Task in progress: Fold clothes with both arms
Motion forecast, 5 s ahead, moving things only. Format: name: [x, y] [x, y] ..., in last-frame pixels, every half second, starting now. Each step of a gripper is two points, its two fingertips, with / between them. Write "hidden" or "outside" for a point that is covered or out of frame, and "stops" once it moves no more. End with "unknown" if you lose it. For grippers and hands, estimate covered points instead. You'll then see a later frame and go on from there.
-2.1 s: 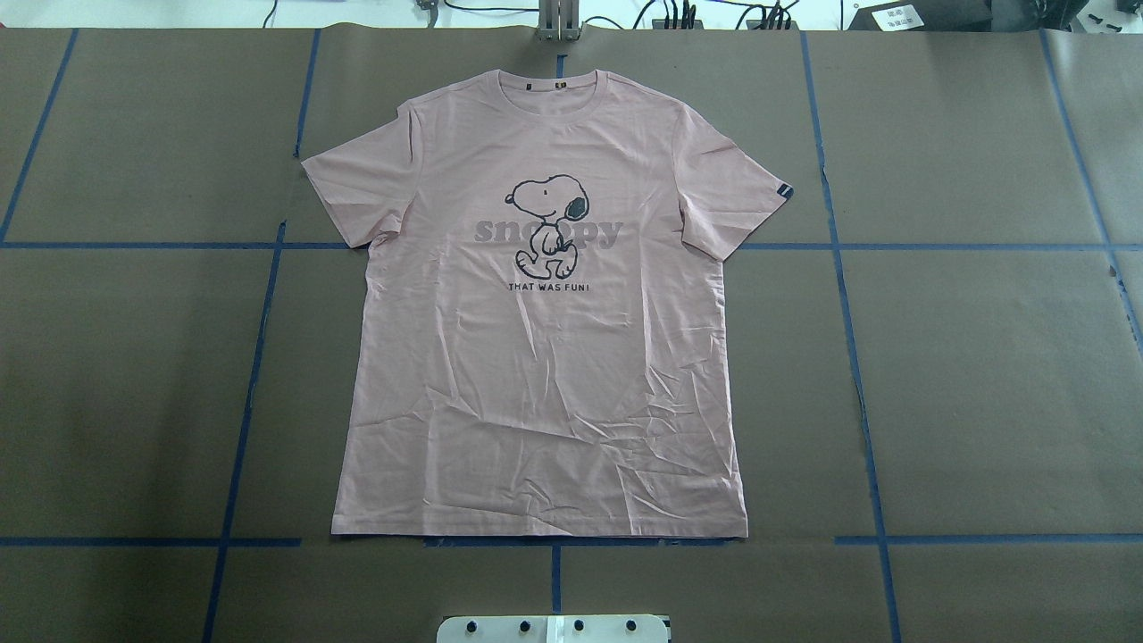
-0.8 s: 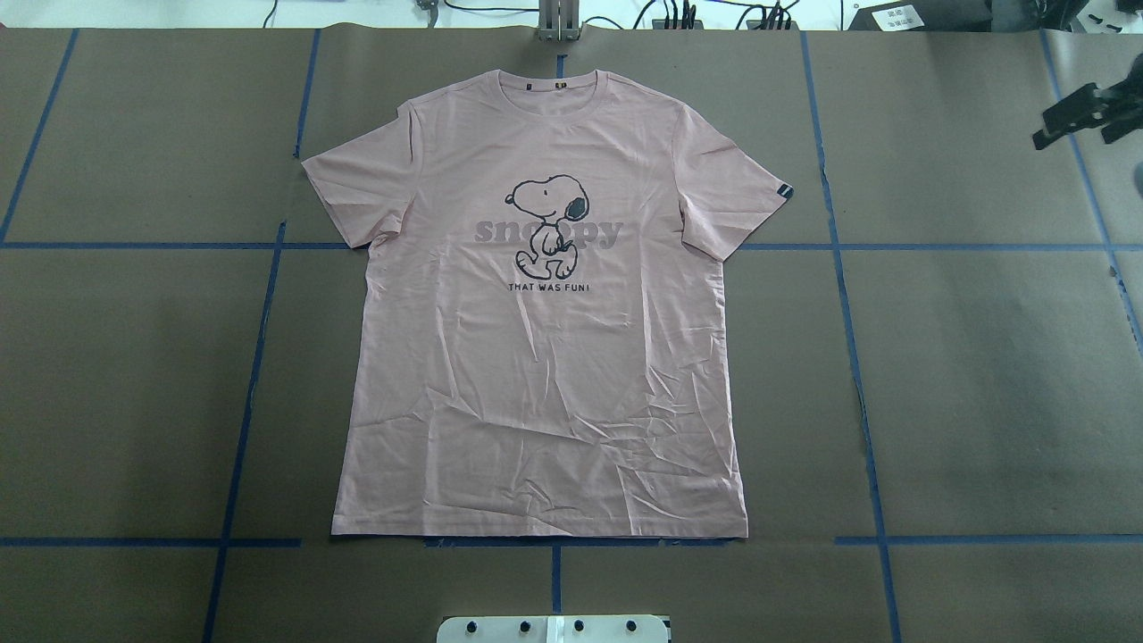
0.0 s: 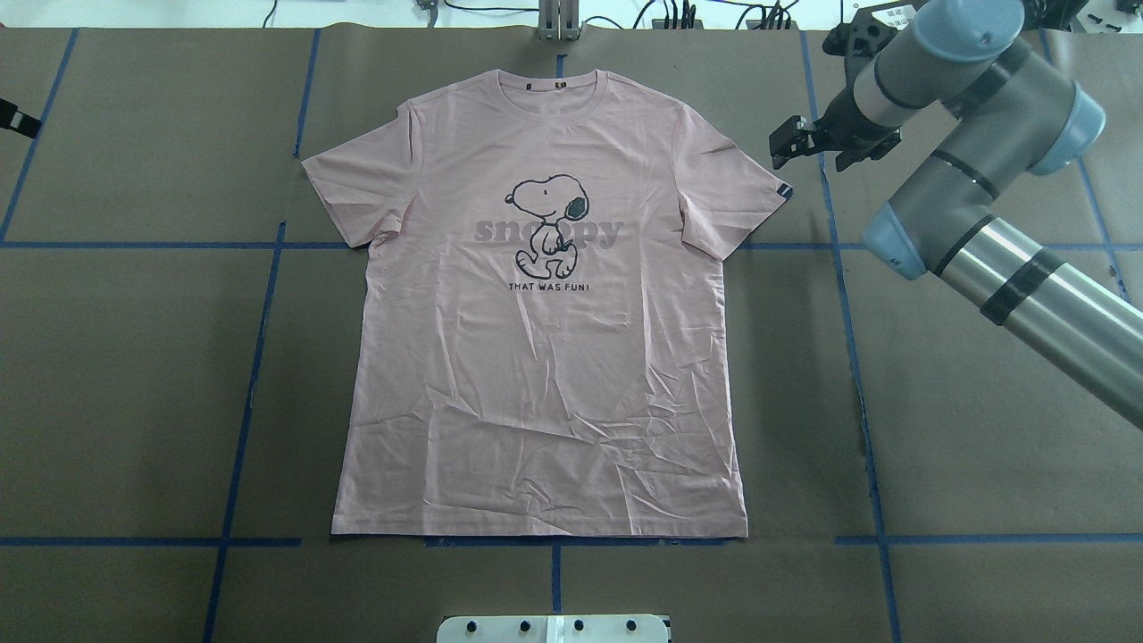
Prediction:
robot's left gripper: outside/[33, 130] outside/[53, 134] outside/[52, 136] outside/[52, 138] outside/[53, 138] outside/[54, 134] outside/[56, 133] [17, 101]/[73, 122] [167, 103]/[228, 107] [245, 137]/[302, 134] [279, 158]/[332, 155]
robot's right gripper: [776, 164]/[834, 166] [748, 182]/[803, 182] [753, 185]/[795, 184] [757, 184]/[777, 183] [747, 174]/[748, 174] [673, 158]/[675, 158] [621, 152]/[622, 152] [598, 150]/[630, 150] [623, 170]/[687, 173] [680, 187]/[746, 192] [701, 194]/[767, 197]

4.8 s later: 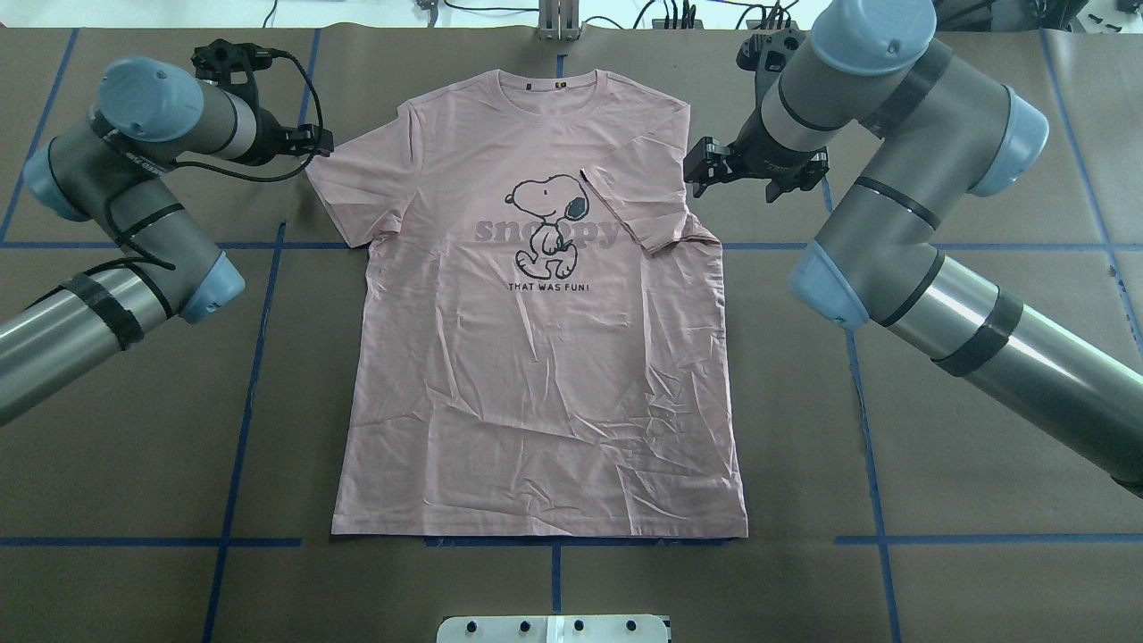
robot's left gripper: [270, 154]/[325, 151] [282, 161]/[332, 158] [297, 160]/[328, 158] [321, 155]/[321, 155] [390, 136]/[390, 136] [473, 126]/[473, 126] [483, 141]/[511, 129] [451, 188]/[508, 166] [312, 264]/[376, 252] [243, 296]/[310, 288] [246, 298]/[313, 289]
robot's right gripper: [697, 192]/[763, 196] [702, 192]/[769, 196] [703, 191]/[769, 195] [704, 192]/[770, 196] [706, 190]/[772, 194] [710, 190]/[776, 194] [712, 192]/[778, 196] [742, 238]/[808, 244] [714, 393]/[784, 404] [679, 511]/[750, 521] [688, 512]/[758, 521]

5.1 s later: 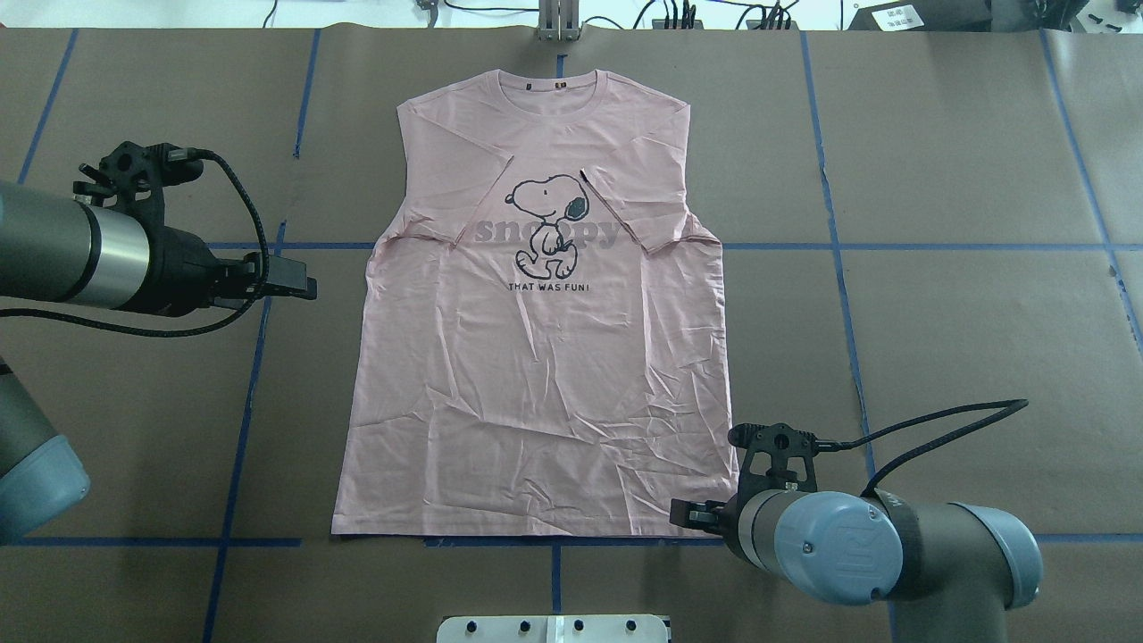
robot's left gripper: [246, 298]/[313, 289] [247, 298]/[314, 289] [247, 299]/[314, 290] [249, 298]/[316, 289] [250, 299]/[317, 290] [261, 352]/[329, 332] [308, 494]/[375, 463] [331, 532]/[396, 500] [329, 531]/[392, 499] stops
robot's right gripper: [689, 511]/[758, 520] [694, 510]/[763, 520] [701, 509]/[753, 517] [716, 511]/[736, 514] [722, 510]/[723, 510] [711, 502]/[712, 502] stops

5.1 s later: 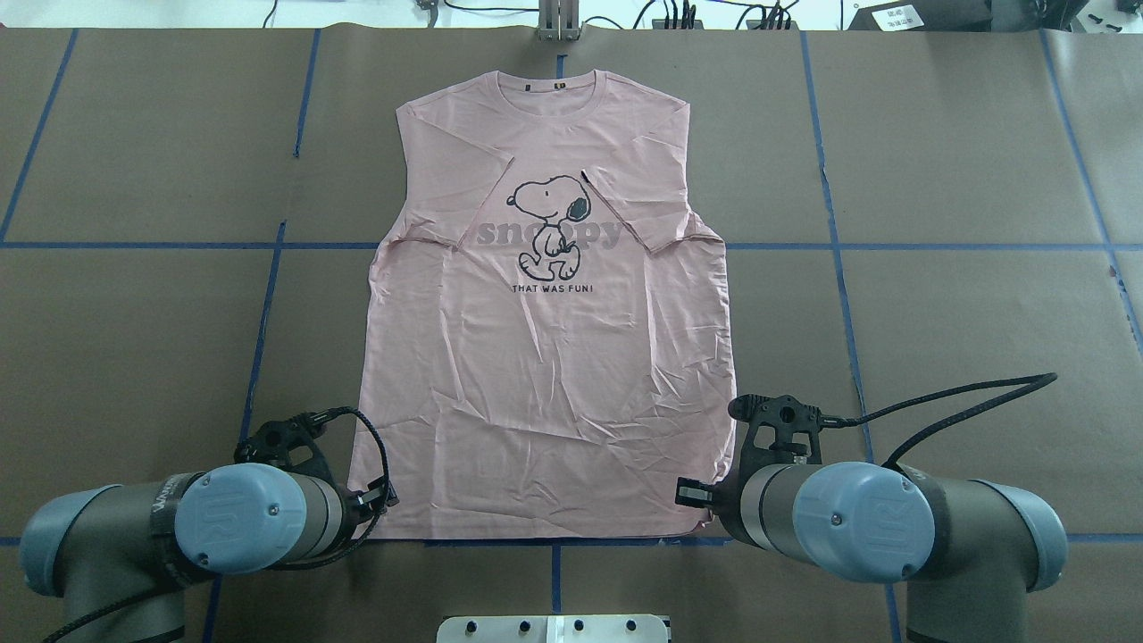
pink Snoopy T-shirt: [545, 316] [545, 316] [545, 321] [547, 374] [550, 427] [546, 374] [546, 329] [543, 300] stops
robot's left gripper: [331, 528]/[382, 503] [350, 519]/[365, 511] [354, 515]/[356, 514] [341, 547]/[342, 546] outside [319, 493]/[321, 493] [337, 308]/[338, 308] [325, 211]/[326, 211] [343, 196]/[344, 196] [352, 196]/[353, 195] [361, 201]/[364, 200]
robot's right gripper: [706, 495]/[707, 496] [706, 495]/[707, 495] [706, 498]/[707, 499] [742, 544]/[743, 544] [785, 607]/[786, 608] [737, 437]/[738, 437] [720, 270]/[722, 270] [721, 197]/[723, 197] [704, 177]/[705, 177] [693, 171]/[695, 171] [676, 171]/[708, 172]

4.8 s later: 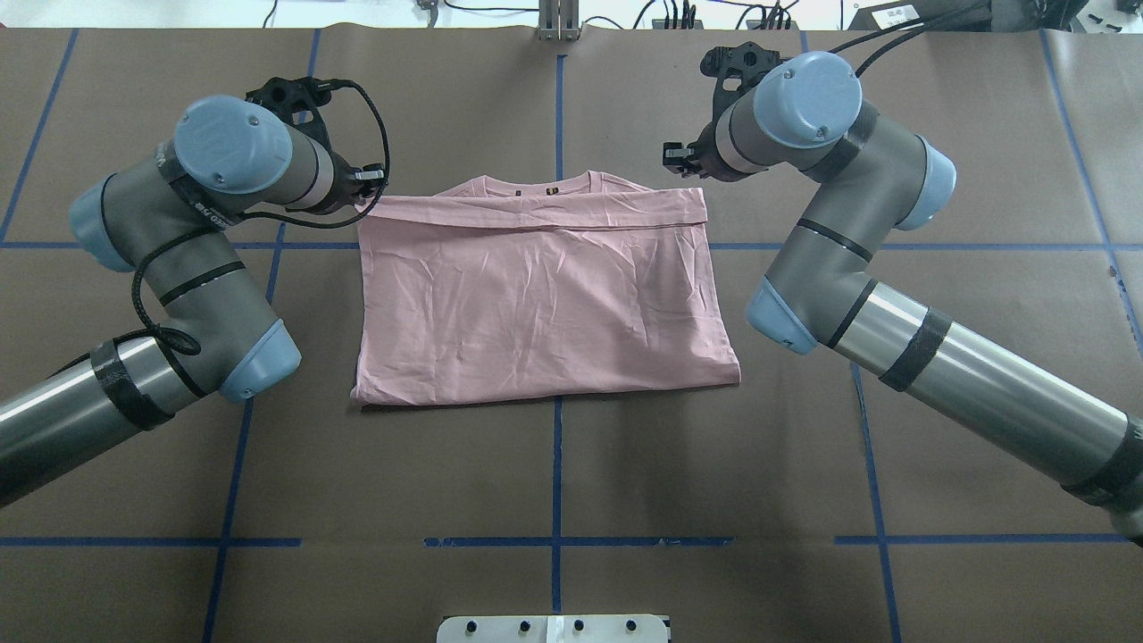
pink Snoopy T-shirt: [543, 293] [543, 293] [543, 293] [543, 293] [543, 293] [543, 293] [543, 293] [543, 293] [543, 293] [543, 293] [578, 313]
robot's left gripper: [358, 197]/[359, 197] [353, 203]/[375, 198] [345, 207]/[408, 191] [345, 205]/[412, 187] stops
robot's right gripper: [686, 171]/[698, 172] [670, 171]/[717, 173] [687, 200]/[750, 209] [702, 310]/[767, 330] [695, 360]/[758, 377] [697, 362]/[761, 377] [693, 358]/[755, 371] [695, 358]/[752, 369] [713, 359]/[741, 364] [730, 360]/[730, 360] [774, 387]/[774, 387]

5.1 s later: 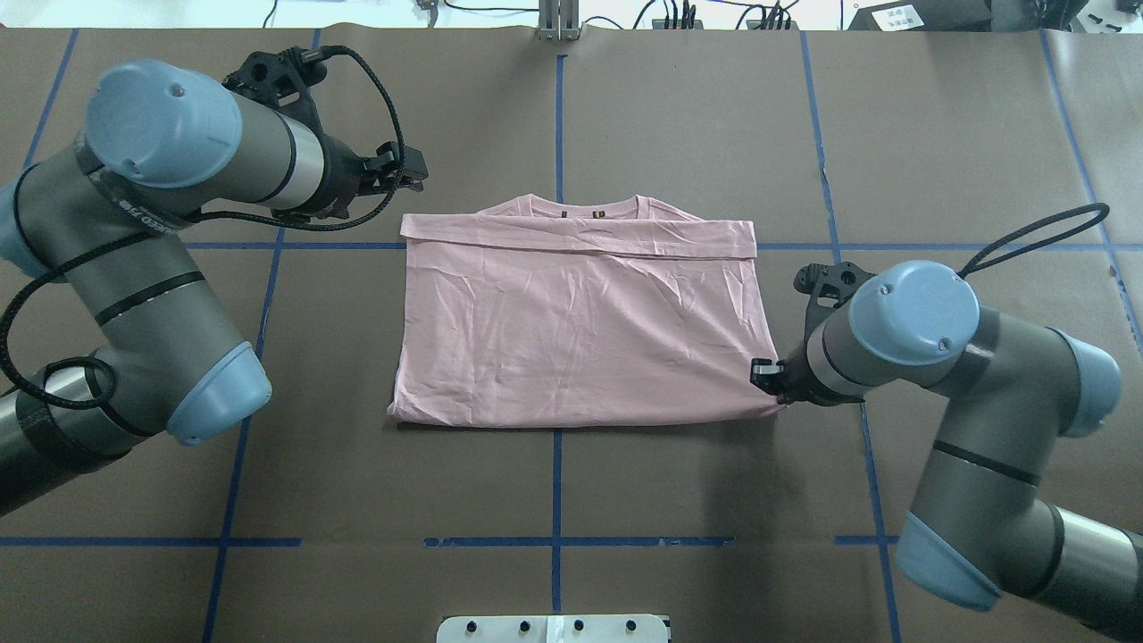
pink Snoopy T-shirt: [584, 316] [654, 398] [667, 420] [672, 432] [672, 432] [672, 432] [672, 432] [671, 432] [666, 431] [644, 419] [593, 386]
robot's left gripper: [348, 207]/[416, 183] [350, 206]/[418, 182] [363, 217]/[431, 193] [398, 308]/[463, 278] [424, 408]/[484, 369] [422, 444]/[480, 406] [423, 447]/[477, 412] [433, 444]/[468, 421] [450, 433]/[452, 432] [424, 373]/[426, 372] [409, 274]/[411, 273]
robot's right gripper: [782, 398]/[782, 398] [824, 546]/[825, 546] [802, 617]/[824, 618] [715, 497]/[785, 515] [724, 374]/[794, 400] [725, 335]/[794, 363] stops

